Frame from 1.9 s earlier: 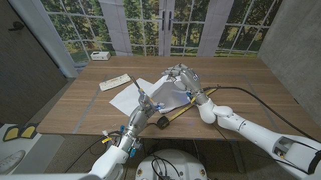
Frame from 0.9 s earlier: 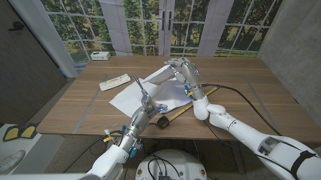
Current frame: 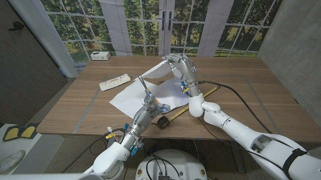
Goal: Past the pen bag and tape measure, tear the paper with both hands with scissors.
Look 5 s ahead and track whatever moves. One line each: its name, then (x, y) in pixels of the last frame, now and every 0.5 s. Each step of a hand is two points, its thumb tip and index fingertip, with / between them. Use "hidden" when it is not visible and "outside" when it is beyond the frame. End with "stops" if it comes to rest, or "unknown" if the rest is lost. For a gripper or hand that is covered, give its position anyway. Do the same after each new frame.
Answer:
gray and orange scissors: (151, 94) (153, 93) (155, 93) (155, 93) (156, 93) (156, 93) (157, 93) (158, 93) (159, 93) (160, 93) (162, 94)
left robot hand: (147, 91)/(161, 105) (150, 91)/(164, 105) (152, 91)/(165, 105) (152, 91)/(165, 105) (153, 91)/(165, 105) (153, 91)/(166, 105) (154, 90)/(167, 104) (155, 90)/(167, 104) (155, 90)/(167, 103) (157, 92)/(169, 104) (159, 93)/(170, 105)
right robot hand: (169, 62)/(162, 58) (170, 62)/(163, 58) (170, 62)/(164, 57) (170, 61)/(164, 57) (170, 60)/(164, 55) (170, 59)/(164, 55) (170, 59)/(164, 55) (170, 59)/(165, 55) (170, 59)/(165, 55) (171, 60)/(166, 55) (174, 61)/(169, 55)

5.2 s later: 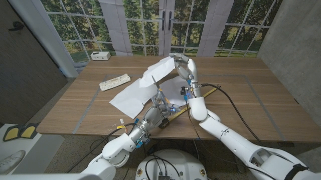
left robot hand: (160, 93)/(171, 105) (160, 93)/(171, 107) (159, 94)/(171, 107) (159, 94)/(171, 107) (159, 94)/(171, 107) (159, 94)/(171, 107) (161, 94)/(171, 107) (163, 95)/(172, 107) stops
right robot hand: (175, 62)/(170, 55) (177, 64)/(172, 57) (178, 65)/(173, 59) stops

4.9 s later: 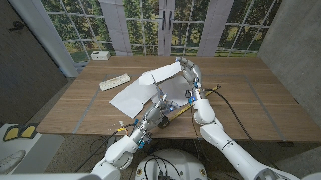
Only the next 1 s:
white paper sheet: (160, 73) (158, 71) (166, 76)

